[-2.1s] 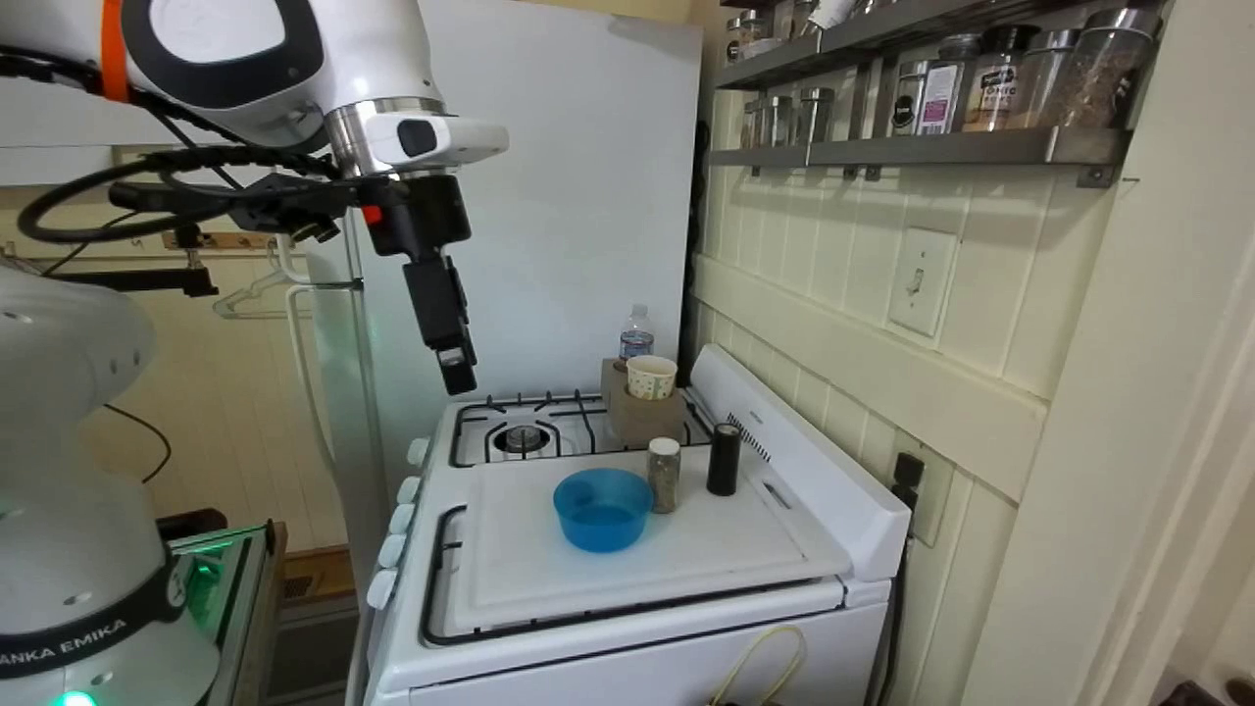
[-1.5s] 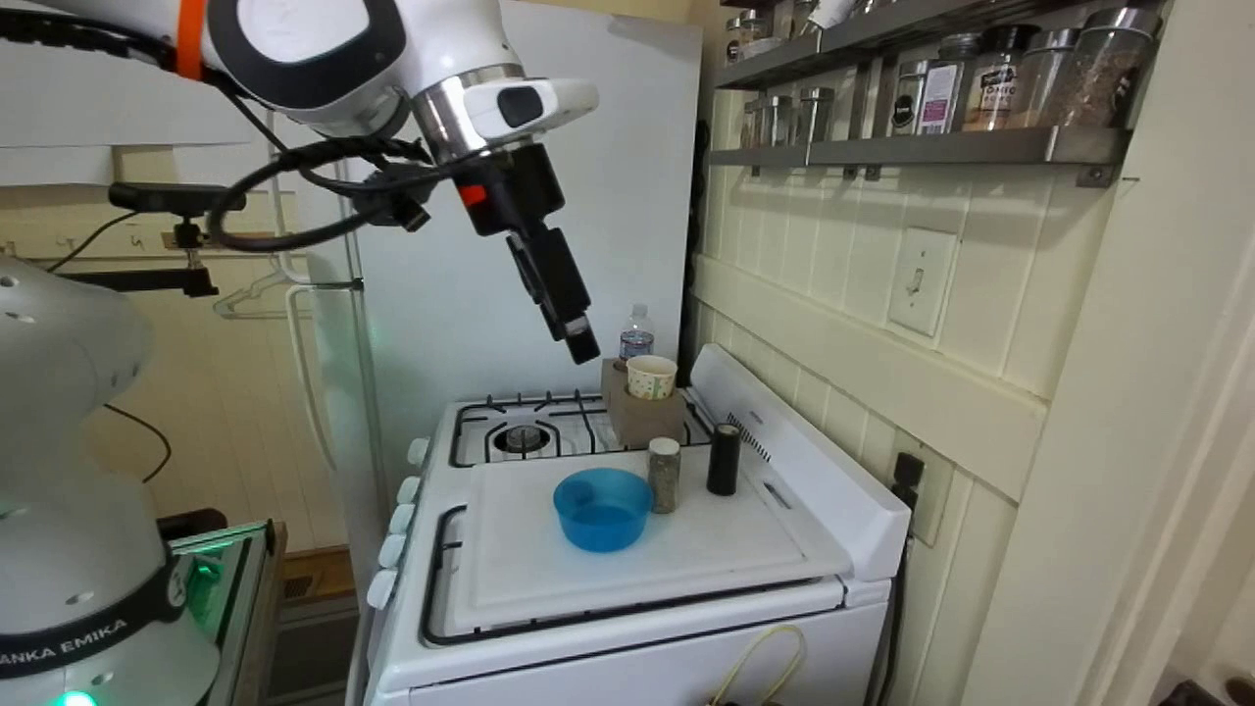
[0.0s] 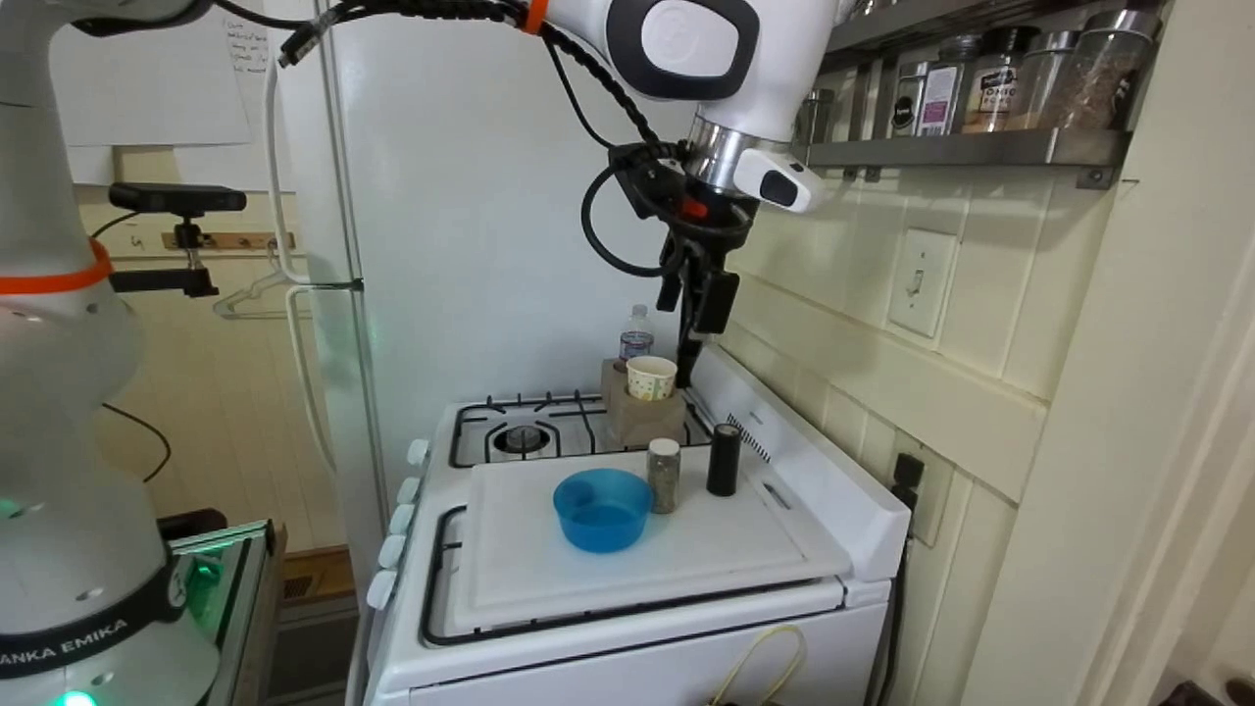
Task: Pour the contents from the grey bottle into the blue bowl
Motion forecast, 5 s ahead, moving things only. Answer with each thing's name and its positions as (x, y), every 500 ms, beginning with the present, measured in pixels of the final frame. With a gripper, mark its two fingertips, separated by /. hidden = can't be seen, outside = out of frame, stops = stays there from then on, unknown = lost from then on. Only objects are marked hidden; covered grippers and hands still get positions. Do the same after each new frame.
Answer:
gripper: (686, 356)/(665, 314) (690, 355)/(668, 311) (716, 402)/(694, 346) (669, 405)/(653, 349) (651, 400)/(648, 349) (658, 399)/(651, 350) (658, 399)/(652, 350) (650, 411)/(638, 366) (681, 426)/(657, 389) (698, 436)/(669, 404) (699, 450)/(670, 421)

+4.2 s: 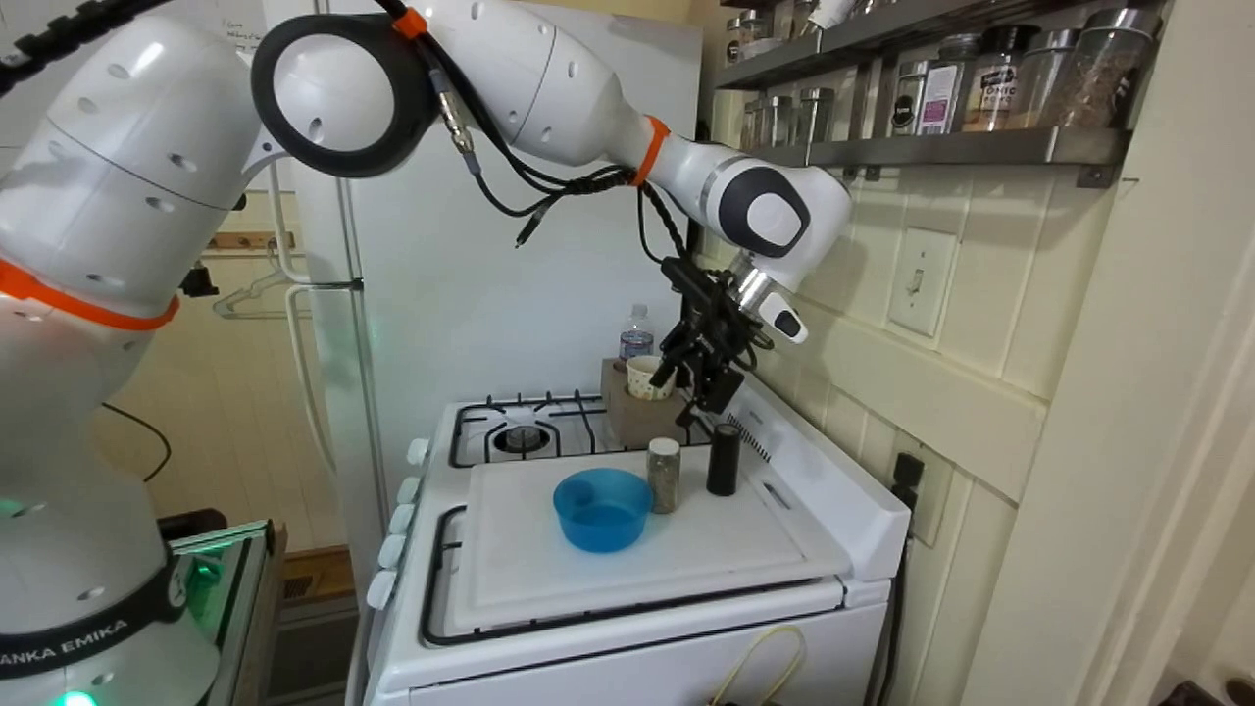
grey spice bottle with white cap: (663, 477) (663, 477) (663, 477) (663, 477) (663, 477) (663, 477) (663, 477) (663, 477) (663, 477) (664, 458) (665, 437)
gripper: (681, 427)/(656, 390) (702, 440)/(672, 411) (696, 460)/(669, 430) (687, 475)/(662, 444) (673, 486)/(652, 456) (664, 493)/(645, 463) (682, 496)/(662, 467) (676, 496)/(657, 467) (669, 495)/(651, 468) (662, 495)/(651, 479) (667, 466)/(656, 451)

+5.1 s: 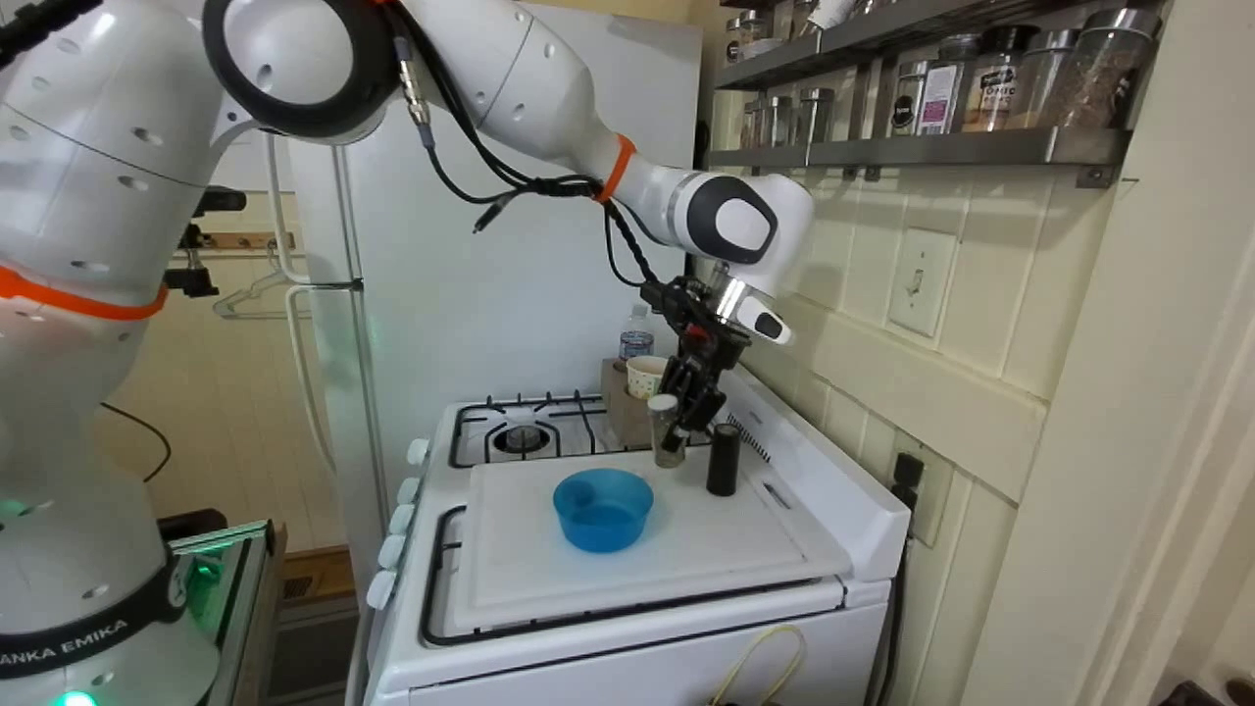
grey spice bottle with white cap: (665, 431) (668, 396) (657, 399) (658, 381) (662, 358) (656, 313) (648, 263) (654, 242) (667, 238) (672, 273) (671, 285)
gripper: (668, 453)/(658, 438) (675, 415)/(667, 401) (661, 419)/(662, 405) (647, 417)/(653, 402) (668, 375)/(673, 371) (651, 328)/(668, 334) (646, 263)/(674, 276) (651, 235)/(681, 253) (667, 226)/(696, 248) (686, 278)/(704, 290) (681, 291)/(694, 299)

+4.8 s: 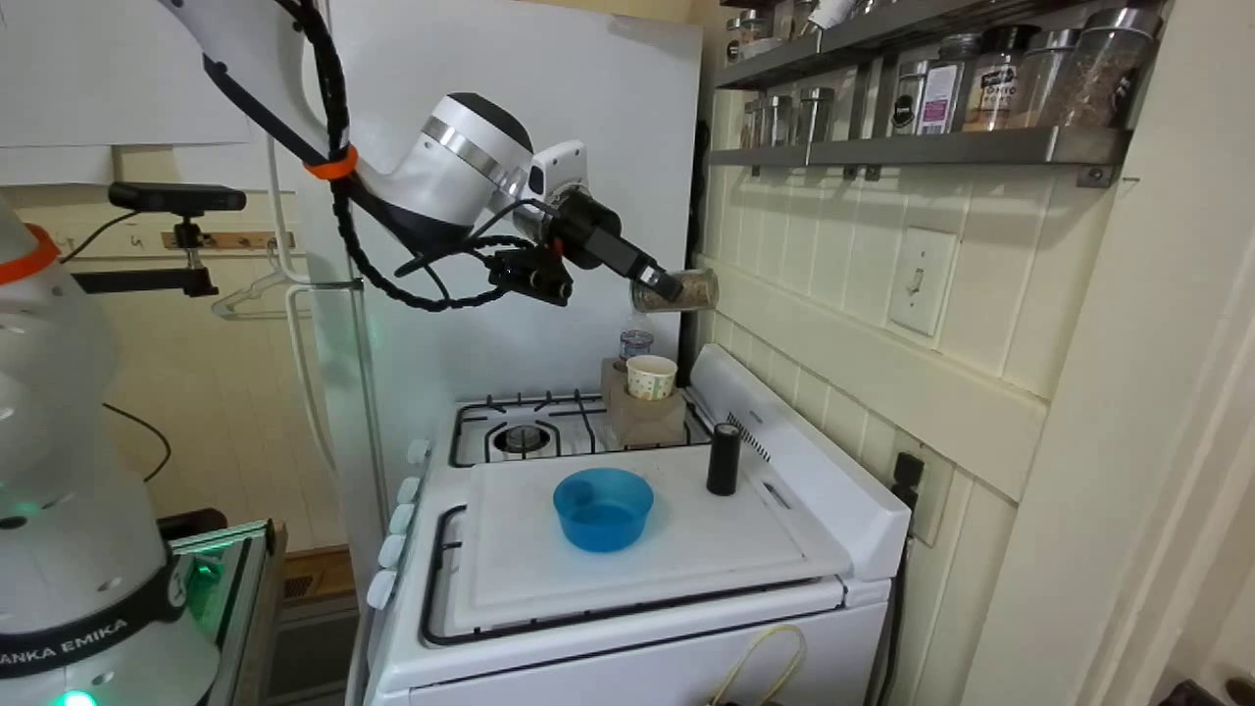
grey spice bottle with white cap: (675, 290) (663, 278) (608, 269) (627, 278) (646, 281) (665, 275) (688, 296) (712, 313) (741, 308) (697, 374) (679, 388)
gripper: (681, 291)/(693, 300) (666, 270)/(683, 284) (600, 263)/(635, 278) (596, 262)/(635, 277) (645, 281)/(676, 295) (657, 260)/(686, 274) (672, 303)/(694, 311) (724, 312)/(733, 313) (753, 317)/(746, 314) (711, 387)/(699, 381) (711, 391)/(698, 389)

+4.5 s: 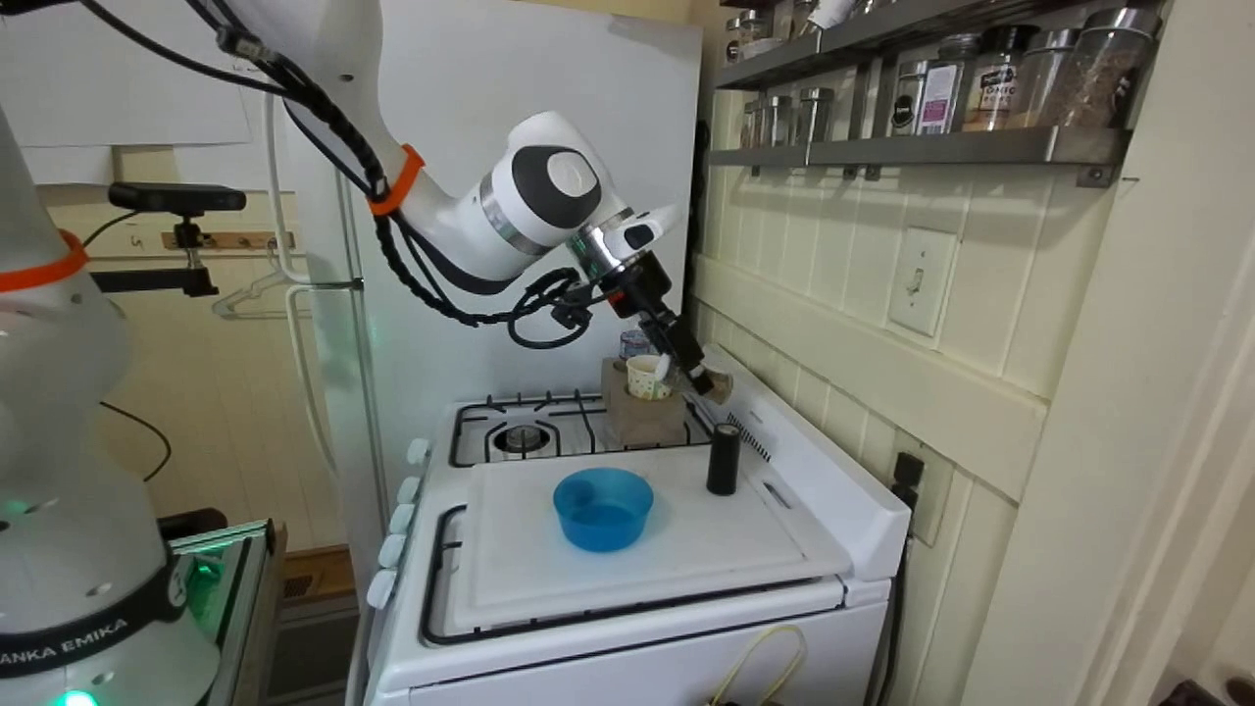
grey spice bottle with white cap: (694, 378) (678, 389) (662, 399) (655, 412) (666, 435) (671, 463) (672, 482) (675, 498) (683, 506) (692, 510) (701, 513)
gripper: (707, 391)/(695, 386) (711, 392)/(698, 390) (669, 418)/(654, 410) (668, 434)/(652, 419) (666, 461)/(653, 442) (672, 491)/(661, 469) (673, 509)/(663, 486) (676, 525)/(666, 501) (682, 538)/(670, 507) (710, 502)/(685, 460) (732, 462)/(696, 433)

